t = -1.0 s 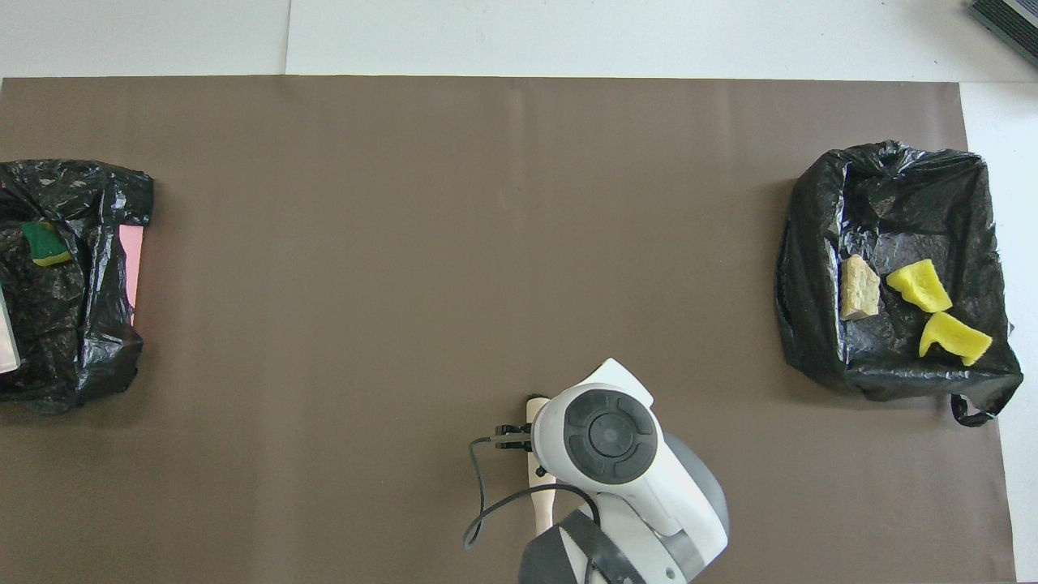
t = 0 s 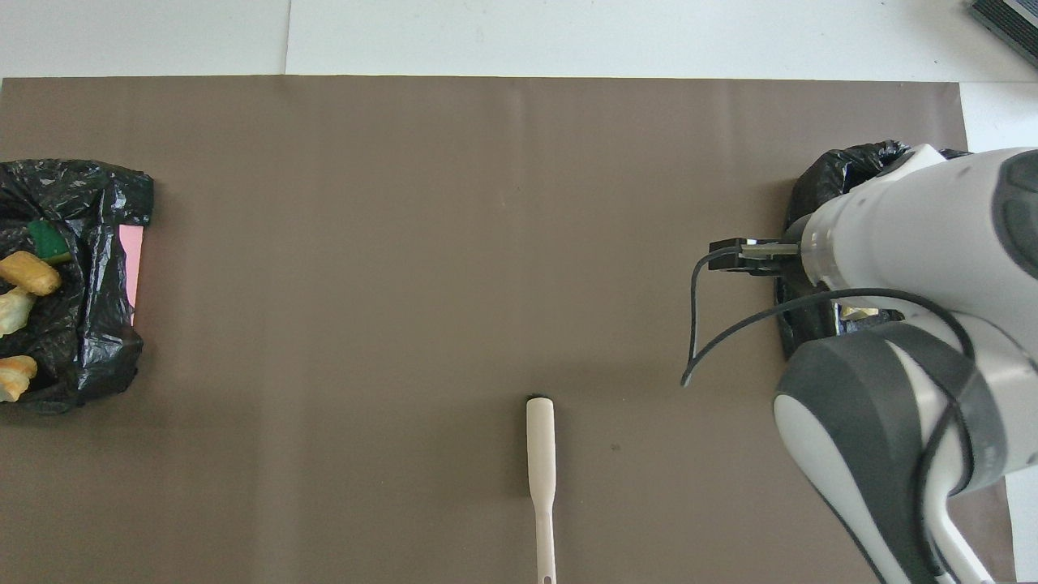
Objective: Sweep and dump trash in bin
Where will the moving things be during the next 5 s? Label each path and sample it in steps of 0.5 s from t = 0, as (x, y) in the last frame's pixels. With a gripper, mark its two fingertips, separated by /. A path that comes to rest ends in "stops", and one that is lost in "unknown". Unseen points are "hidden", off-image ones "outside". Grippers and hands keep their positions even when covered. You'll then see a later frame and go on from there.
beige dustpan: hidden (13, 232) (136, 189) (344, 193) (457, 188) (509, 188) (526, 197) stops
robot's left gripper: outside outside (96, 248)/(75, 230) (302, 261)/(278, 252) (461, 249)/(437, 247) (531, 253)/(510, 253) (535, 254)/(511, 254) (522, 221)/(458, 221) (341, 223)/(258, 215) (185, 277)/(84, 261) (113, 291)/(10, 271)
robot's right gripper: (801, 266)/(722, 261) (928, 275)/(835, 264) outside/(970, 299) outside/(962, 312) outside/(948, 298) outside/(951, 295) (1033, 295)/(942, 293) (1035, 289)/(943, 288) (1009, 291)/(917, 287) (1017, 291)/(924, 287) (1019, 291)/(926, 288)

